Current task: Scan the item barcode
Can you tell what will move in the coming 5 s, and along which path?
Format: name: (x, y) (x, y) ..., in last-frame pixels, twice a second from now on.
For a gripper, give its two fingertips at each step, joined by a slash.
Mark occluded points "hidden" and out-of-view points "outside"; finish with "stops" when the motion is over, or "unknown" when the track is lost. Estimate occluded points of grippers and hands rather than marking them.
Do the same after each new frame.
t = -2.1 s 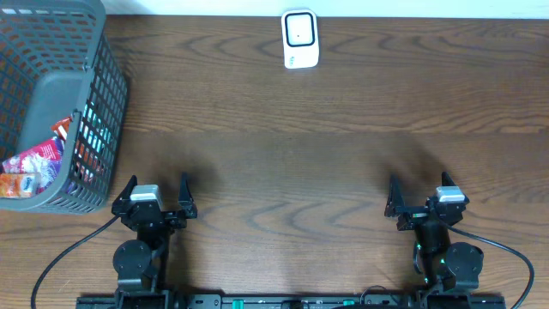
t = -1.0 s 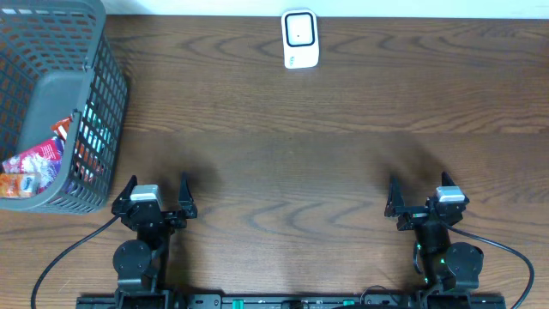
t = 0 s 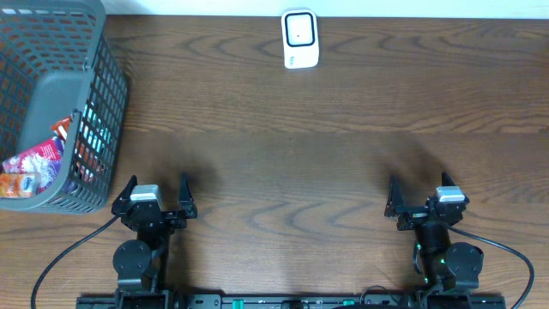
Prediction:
left gripper: (134, 176)/(184, 173) (146, 170)/(195, 173) (150, 153)/(200, 163) (115, 116)/(177, 122) (63, 50)/(112, 73) (22, 21)/(56, 55) (5, 49)/(34, 76) (34, 56)/(59, 81) (62, 66)/(76, 87) (71, 84)/(84, 103) (77, 101)/(88, 116)

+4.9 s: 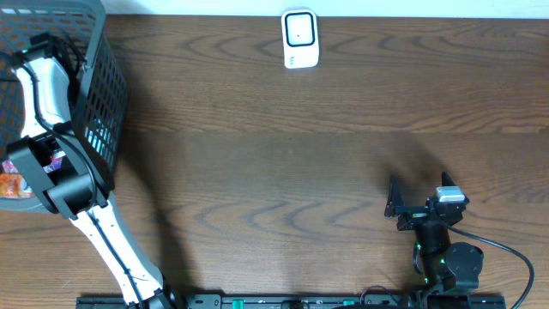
teal wrapped packet: (95, 130) (92, 125) (63, 78) (75, 16) (202, 62) (308, 104) (331, 125) (340, 134) stops
left gripper: (75, 98)/(88, 117) (76, 100)/(84, 110) (53, 59)/(61, 69) (58, 9)/(64, 18) (194, 47)/(196, 58) (307, 79)/(307, 92) (334, 85)/(334, 106) (297, 34)/(300, 59) (135, 4)/(149, 27) (38, 44)/(61, 69) (51, 91)/(68, 114)

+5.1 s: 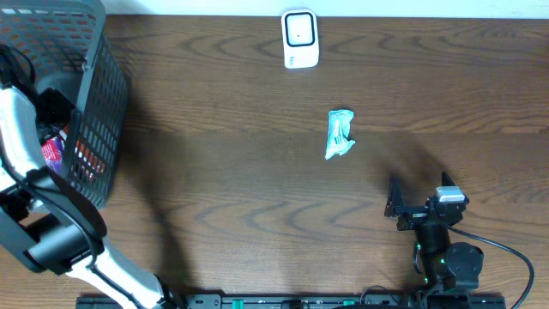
red snack bar: (77, 148) (77, 148) (77, 148) (77, 148) (76, 148) (72, 144) (55, 93) (76, 40) (166, 47) (263, 76) (295, 104)
left gripper: (58, 100)/(73, 122) (63, 119)/(72, 143) (63, 113)/(72, 137) (63, 109)/(73, 132) (66, 125)/(73, 145) (66, 131)/(70, 142) (52, 86)/(58, 96) (77, 41)/(84, 52) (166, 47)/(171, 59) (264, 74)/(264, 86) (297, 101)/(296, 113)

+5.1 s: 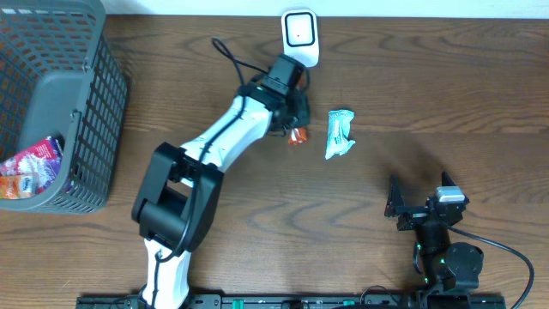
red snack bar: (298, 110) (309, 123) stops
pink and purple pouch: (39, 167) (39, 167) (39, 167) (39, 167) (39, 167) (39, 167) (39, 167) (39, 167) (37, 164) (42, 106) (44, 98)
left gripper: (300, 106)/(299, 118) (311, 102)/(312, 118) (245, 53)/(248, 77) (117, 35)/(122, 62) (48, 91)/(59, 113) (25, 122)/(35, 144) (33, 136)/(36, 161) (37, 149)/(37, 165) (32, 148)/(34, 159) (35, 98)/(37, 110) (43, 88)/(44, 103)

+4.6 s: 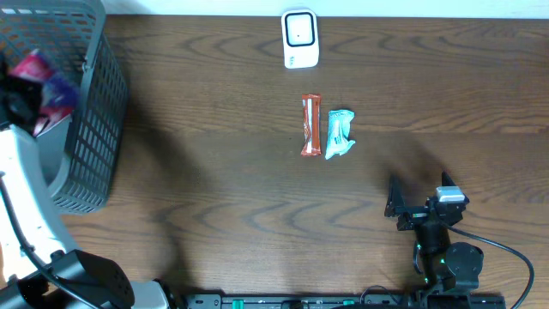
pink and purple pouch: (43, 92) (44, 100) (52, 113) (70, 133) (75, 140) stops
small orange packet: hidden hidden hidden hidden hidden (39, 13) (152, 27) (263, 71) (288, 106) (291, 121) (290, 140)
left gripper: (36, 86)/(38, 98) (45, 88)/(45, 104) (54, 94)/(54, 112) (63, 106)/(63, 122) (58, 99)/(58, 115) (54, 50)/(60, 65) (157, 33)/(165, 48) (259, 69)/(264, 86) (285, 99)/(287, 117) (289, 98)/(292, 125) (272, 43)/(270, 75)

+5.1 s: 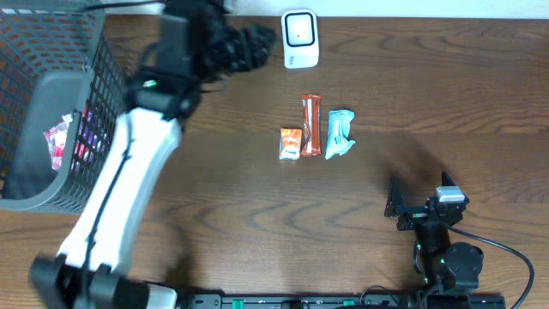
pink and purple pouch: (75, 140) (75, 140) (75, 140) (75, 140) (74, 145) (21, 64) (101, 22) (227, 62) (246, 96) (247, 112) (246, 115)
left gripper: (268, 29)/(264, 62) (93, 5)/(103, 36) (66, 67)/(80, 93) (57, 110)/(67, 136) (60, 134)/(62, 149) (3, 76)/(9, 88) (70, 34)/(76, 46) (211, 57)/(213, 71) (239, 84)/(240, 98) (247, 81)/(250, 106) (228, 57)/(232, 94)

